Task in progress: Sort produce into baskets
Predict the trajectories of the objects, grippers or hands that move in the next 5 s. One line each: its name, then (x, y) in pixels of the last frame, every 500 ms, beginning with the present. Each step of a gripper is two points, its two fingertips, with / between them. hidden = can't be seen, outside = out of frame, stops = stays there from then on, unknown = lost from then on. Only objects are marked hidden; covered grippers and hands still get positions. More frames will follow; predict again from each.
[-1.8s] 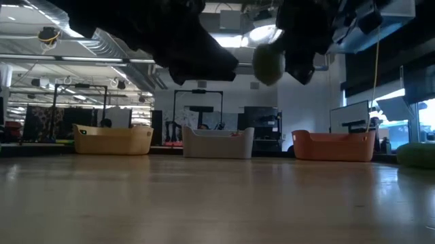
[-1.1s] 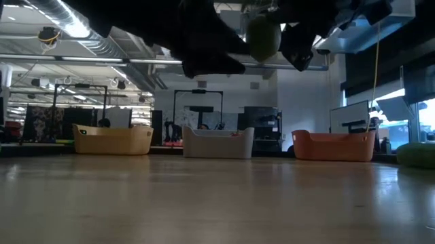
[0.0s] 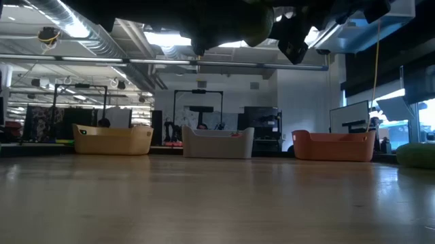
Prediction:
round green fruit: (256, 25) (217, 24) (165, 64) (138, 91) (128, 109) (128, 119) hidden hidden hidden hidden hidden
robot's left gripper: (258, 32)/(262, 17) (220, 33)/(223, 20) (164, 71)/(170, 69) (131, 98)/(141, 101) (125, 110)/(135, 112) (123, 130)/(133, 134) (125, 117)/(137, 121) (137, 93)/(147, 89) (125, 75)/(123, 56) (41, 60)/(23, 34) outside
robot's right gripper: (257, 12)/(254, 34) (280, 26)/(273, 58) (300, 120)/(299, 128) (309, 169)/(310, 167) (306, 170)/(308, 168) (303, 169)/(305, 167) (302, 168)/(303, 166) stops

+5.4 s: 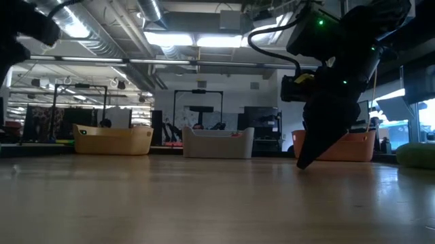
red tomato: hidden hidden hidden hidden hidden hidden (78, 89) (152, 85) (206, 89) (198, 121) (195, 136)
robot's left gripper: outside outside outside outside outside outside (46, 104)/(10, 104) (159, 85)/(157, 81) (205, 87)/(215, 83) (199, 126)/(210, 127) (190, 138)/(203, 141)
robot's right gripper: (299, 166)/(301, 165) (296, 165)/(298, 164) (295, 164)/(297, 164) (295, 164)/(297, 164) (295, 164)/(297, 164) (312, 167)/(310, 171) (328, 169)/(323, 170) (318, 167)/(316, 167) (308, 162)/(304, 162) (301, 158)/(298, 159) (302, 159)/(299, 159)

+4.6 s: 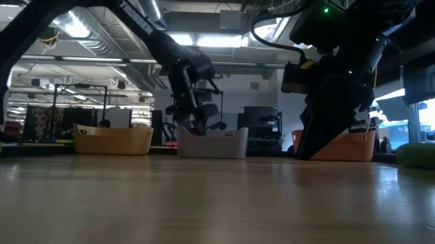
robot's left gripper: (192, 135)/(203, 138) (190, 133)/(203, 136) (180, 78)/(186, 77) (121, 28)/(116, 6) outside outside outside outside outside outside (133, 96)/(144, 90)
robot's right gripper: (302, 158)/(299, 159) (302, 159)/(299, 159) (303, 159)/(298, 159) (300, 158)/(297, 158) (300, 158)/(296, 158) (300, 159)/(297, 158) (300, 159)/(297, 158) (301, 159)/(298, 159) (299, 158)/(297, 158) (296, 156)/(294, 156) (272, 139)/(271, 140)

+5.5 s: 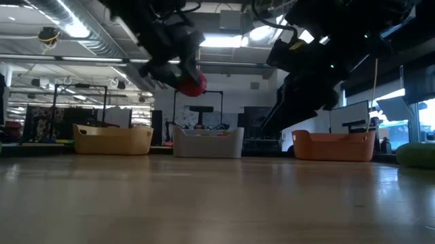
red tomato: (192, 83) (188, 113) (189, 123) (192, 136) hidden hidden hidden hidden hidden hidden hidden
round green fruit: (0, 148) (0, 148) (0, 148) (0, 148) (0, 148) (0, 148) (0, 148) (0, 148) (0, 148) (21, 138) (74, 113)
robot's left gripper: (183, 91)/(199, 85) (179, 118)/(193, 115) (178, 128)/(194, 126) (180, 116)/(196, 113) (171, 83)/(182, 75) (94, 87)/(93, 80) (23, 105)/outside (1, 127)/outside outside (2, 140)/outside (80, 108)/(72, 112)

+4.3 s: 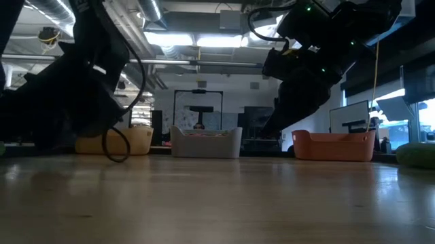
round green fruit: (0, 148) (53, 123) (106, 98) (124, 105) hidden hidden hidden hidden hidden hidden hidden
robot's left gripper: outside (56, 123)/(39, 126) (102, 96)/(104, 100) (119, 104)/(127, 108) (115, 112)/(125, 116) (128, 91)/(140, 91) (143, 74)/(150, 63) (147, 64)/(147, 43) (75, 50)/(52, 12) outside outside

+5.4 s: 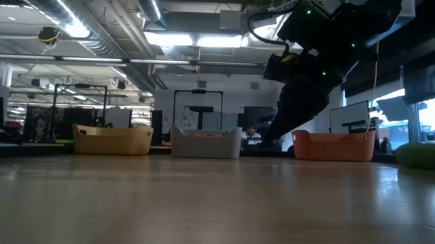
green cucumber: hidden hidden hidden hidden hidden (33, 108) (79, 95) (143, 78) (196, 63) (223, 49) (243, 58)
robot's left gripper: outside outside outside outside outside outside (118, 87)/(119, 77) (159, 67)/(163, 55) (203, 53)/(210, 40) (223, 37)/(230, 25) (222, 39)/(233, 23)
robot's right gripper: (265, 140)/(266, 140) (265, 140)/(266, 140) (265, 140)/(266, 140) (264, 140)/(266, 139) (265, 140)/(266, 139) (266, 141)/(264, 138) (258, 132)/(257, 133) (227, 68)/(226, 92) (218, 36)/(219, 66) (219, 41)/(219, 64) (219, 51)/(219, 59)

